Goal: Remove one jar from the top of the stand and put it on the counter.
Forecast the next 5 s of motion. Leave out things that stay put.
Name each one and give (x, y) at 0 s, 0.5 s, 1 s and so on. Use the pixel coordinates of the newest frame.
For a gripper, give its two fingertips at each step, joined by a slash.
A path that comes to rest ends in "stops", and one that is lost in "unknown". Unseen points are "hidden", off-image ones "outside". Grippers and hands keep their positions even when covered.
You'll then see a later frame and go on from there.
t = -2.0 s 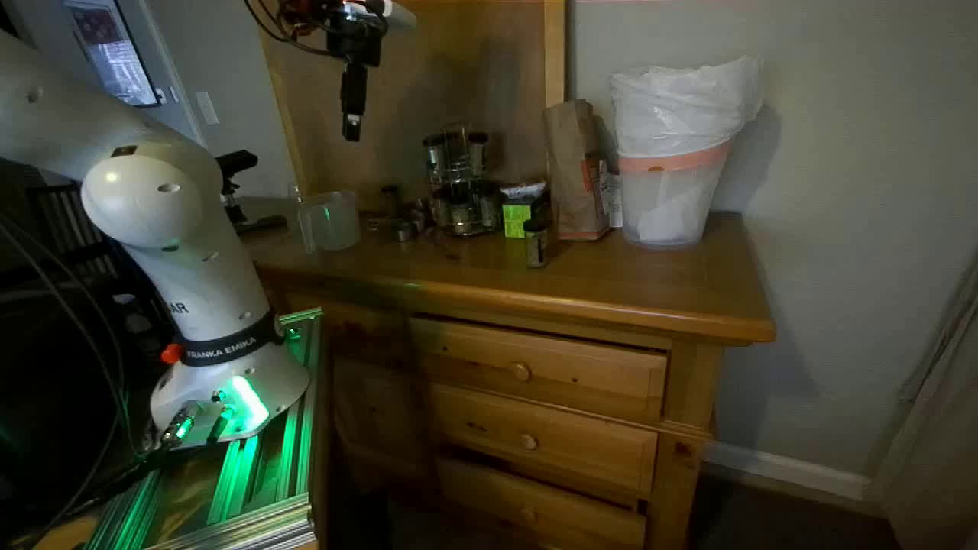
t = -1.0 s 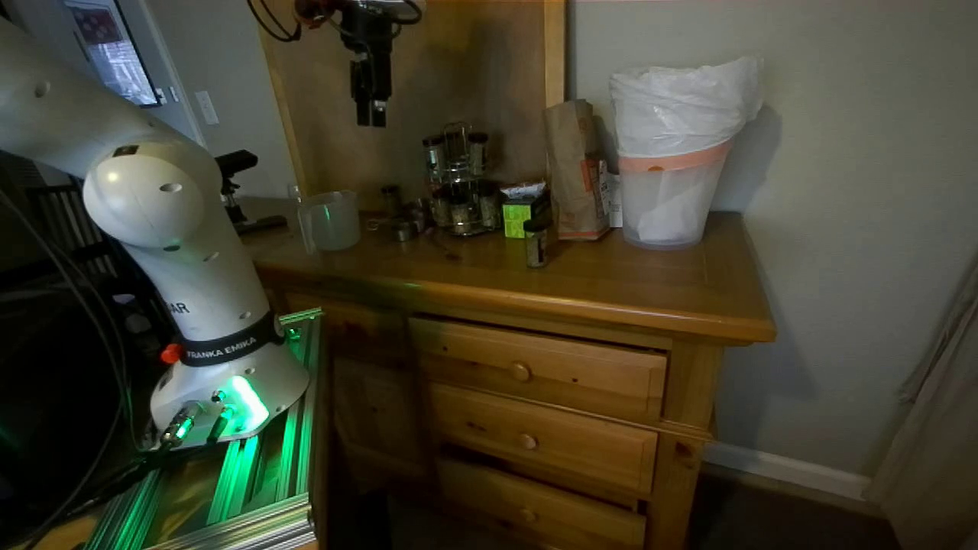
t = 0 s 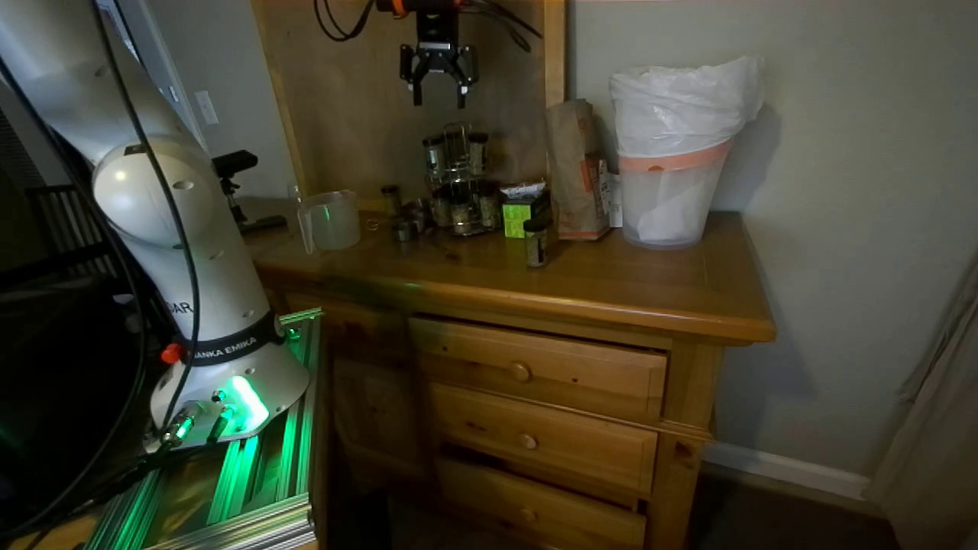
gripper: (461, 108)/(421, 107) (465, 109)/(424, 109) (474, 109)/(434, 110) (487, 116)/(447, 116) (483, 119)/(444, 123) (485, 129)/(448, 134) (488, 134)/(453, 137) (490, 133)/(455, 135) (486, 129)/(451, 131) (488, 138)/(453, 139) (483, 147)/(458, 148)

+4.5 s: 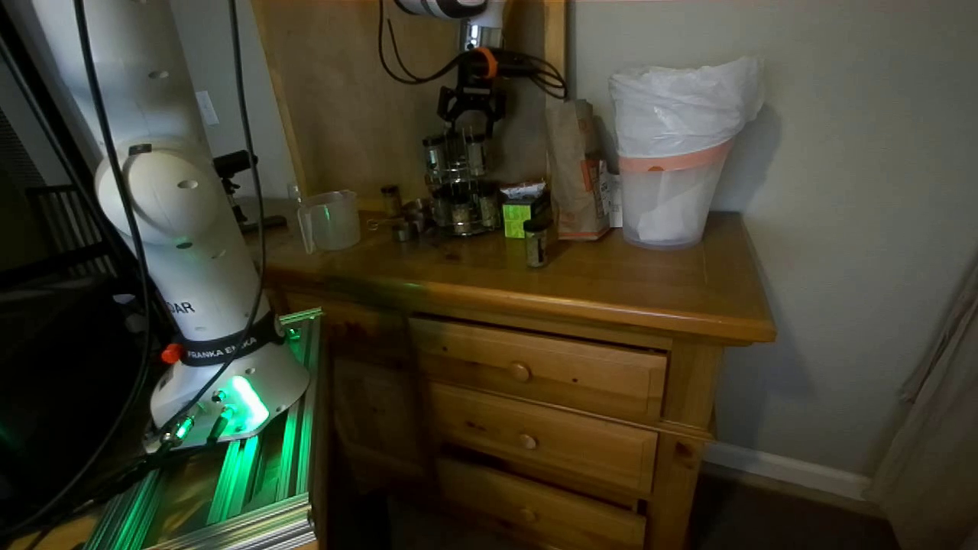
spice jar with black lid: (475, 153) (470, 145) (465, 136) (463, 123) (463, 107) (487, 131) (512, 156) (554, 192) (550, 232) (552, 238) (553, 244)
gripper: (488, 139)/(453, 140) (483, 147)/(459, 148) (478, 142)/(459, 143) (466, 90)/(445, 93) (475, 99)/(451, 101) (503, 145)/(479, 145) (524, 148)/(500, 148) (569, 182)/(544, 180) (563, 222)/(541, 216) (566, 223)/(544, 220) (562, 245)/(540, 240)

